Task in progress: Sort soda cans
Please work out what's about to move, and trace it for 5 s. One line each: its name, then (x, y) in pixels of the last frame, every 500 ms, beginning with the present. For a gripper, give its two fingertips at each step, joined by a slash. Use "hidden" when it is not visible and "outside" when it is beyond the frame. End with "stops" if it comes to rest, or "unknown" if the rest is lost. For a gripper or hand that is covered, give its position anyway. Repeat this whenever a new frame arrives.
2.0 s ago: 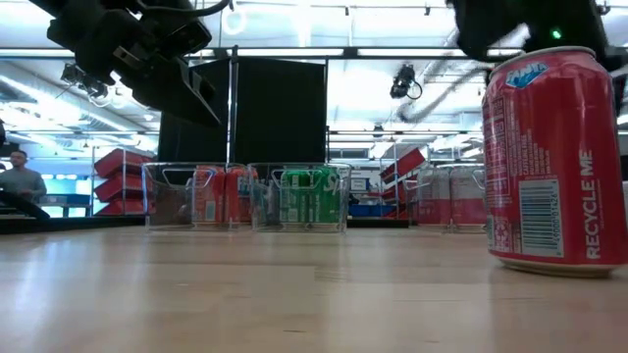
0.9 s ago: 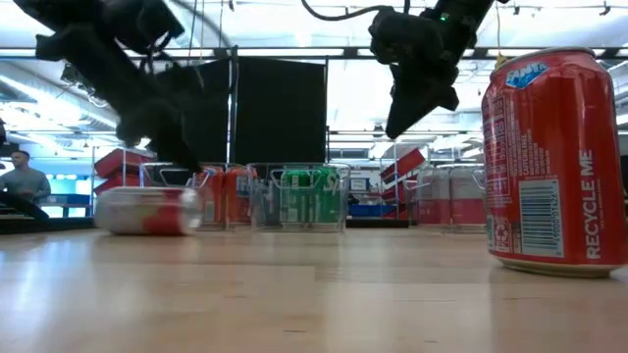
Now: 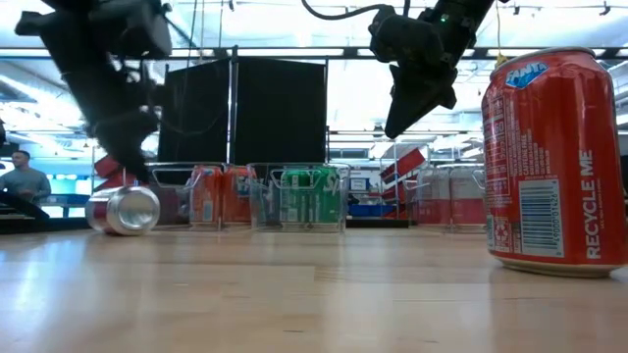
pink and white soda can: (122, 211) (72, 210) (91, 210) (96, 210) (116, 210) (136, 211) (163, 211) (189, 212) (204, 212) (220, 212) (230, 212)
robot's left gripper: (146, 181)/(146, 181) (151, 206)/(151, 206) (145, 172)/(145, 172) (97, 168)/(98, 170) (111, 193)/(112, 193) (106, 171)/(106, 171) (101, 191)/(102, 191) (155, 194)/(155, 194) (137, 199)/(137, 199) (170, 211)/(170, 211) (175, 204)/(175, 204)
robot's right gripper: (388, 135)/(390, 136) (388, 135)/(389, 136) (388, 133)/(390, 134) (384, 129)/(385, 130) (383, 128)/(384, 130) (384, 127)/(385, 128) (381, 124)/(382, 126) (363, 104)/(364, 106) (303, 163)/(303, 163) (272, 211)/(272, 211) (283, 193)/(283, 193)

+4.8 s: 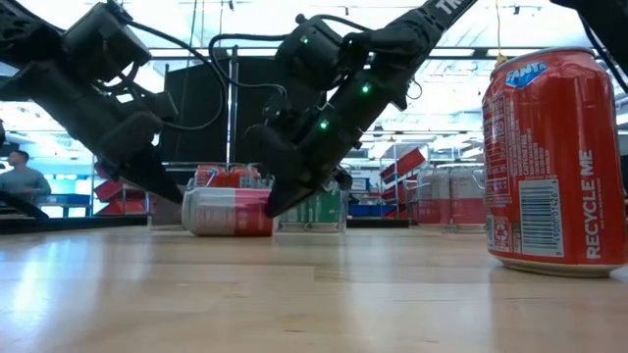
pink and white soda can: (230, 212) (231, 212) (236, 201) (241, 189) (227, 183) (226, 182) (230, 183) (234, 184) stops
robot's left gripper: (181, 200)/(181, 200) (174, 206)/(174, 206) (187, 193)/(187, 193) (220, 143)/(220, 143) (225, 133)/(225, 133) (226, 128)/(226, 128) (237, 129)/(237, 129) (238, 126)/(238, 126) (246, 103)/(246, 102) (205, 60)/(205, 59) (199, 66)/(199, 66)
robot's right gripper: (268, 214)/(268, 214) (297, 203)/(297, 203) (283, 203)/(283, 203) (283, 218)/(283, 218) (265, 202)/(265, 202) (269, 198)/(272, 199) (288, 161)/(297, 165) (288, 137)/(306, 149) (276, 123)/(297, 138) (233, 101)/(259, 123) (229, 112)/(255, 133)

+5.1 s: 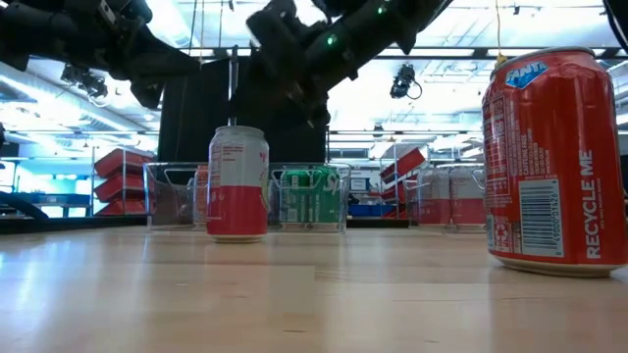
pink and white soda can: (237, 184) (263, 160) (289, 135) (417, 104) (451, 160) (434, 186) (431, 198) stops
robot's left gripper: (199, 67)/(199, 66) (198, 70)/(198, 70) (197, 72)/(197, 71) (197, 72)/(197, 71) (198, 70)/(198, 70) (197, 74)/(197, 74) (196, 76)/(196, 75) (196, 76)/(196, 76) (194, 84)/(194, 83) stops
robot's right gripper: (226, 117)/(253, 137) (220, 140)/(245, 153) (271, 93)/(293, 105) (423, 74)/(448, 73) (435, 134)/(460, 136) (419, 168)/(444, 168) (411, 173)/(439, 173) (405, 139)/(438, 144) (449, 101)/(466, 114) outside outside

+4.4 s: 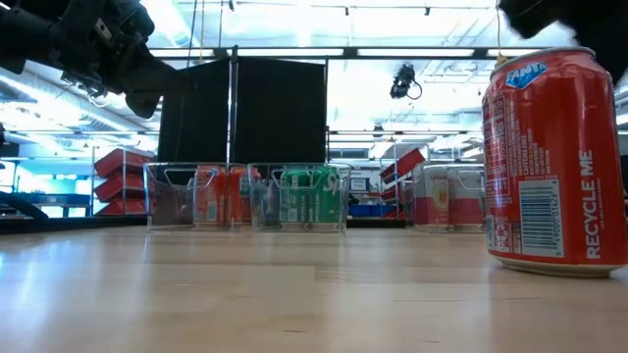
green Sprite can: hidden hidden hidden hidden hidden (613, 152) (425, 85) (336, 131) (354, 162) (356, 178) (349, 187)
clear bin with green cans: (299, 197) (299, 197) (299, 197) (299, 197) (299, 197) (299, 197) (299, 197) (299, 197) (329, 197) (337, 197) (338, 197)
robot's right gripper: (600, 85)/(610, 92) outside outside outside outside outside (433, 50)/(447, 61) (338, 106)/(351, 108) (350, 148)/(361, 146) (353, 155)/(366, 153) (348, 174)/(362, 171)

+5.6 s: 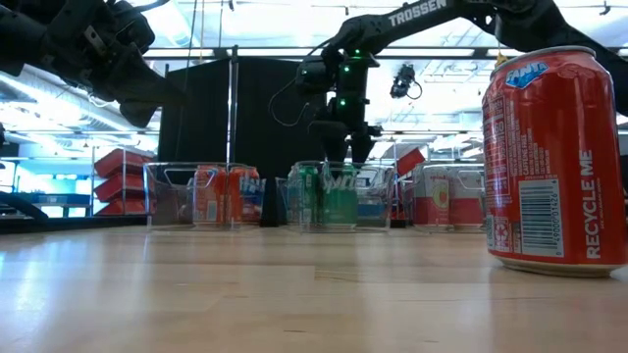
orange Fanta can: (553, 163) (553, 163) (553, 163) (553, 163) (553, 163) (500, 165) (410, 169) (333, 172) (303, 172) (272, 176) (240, 183)
robot's right gripper: (334, 177)/(355, 173) (346, 120)/(359, 118) (369, 100)/(369, 99) (476, 30)/(476, 30) outside (582, 149)/(582, 149) (457, 168)/(457, 168) (366, 170)/(366, 170) (343, 151)/(343, 151) (277, 205)/(277, 205) (256, 182)/(256, 182)

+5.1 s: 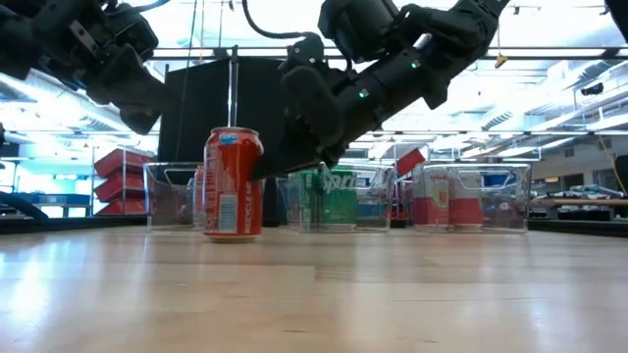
orange Fanta can: (234, 184) (231, 185) (231, 185) (231, 185) (230, 185) (222, 182) (196, 164) (171, 146) (154, 133) (168, 141) (182, 148)
clear bin with orange cans: (200, 196) (200, 196) (200, 196) (200, 196) (200, 196) (201, 195) (204, 189) (207, 183) (209, 180) (208, 186) (207, 192)
robot's left gripper: (179, 103)/(179, 103) (189, 82)/(189, 82) (186, 72)/(181, 65) (217, 111)/(203, 88) (230, 136)/(214, 121) (234, 154)/(222, 144) (245, 143)/(242, 138) (216, 104)/(213, 98) (180, 104)/(189, 100) (189, 100)/(195, 90) (196, 92)/(207, 86)
robot's right gripper: (253, 176)/(253, 176) (250, 162)/(250, 162) (275, 147)/(275, 147) (294, 133)/(294, 133) (295, 132)/(295, 132) (293, 129)/(293, 129) stops

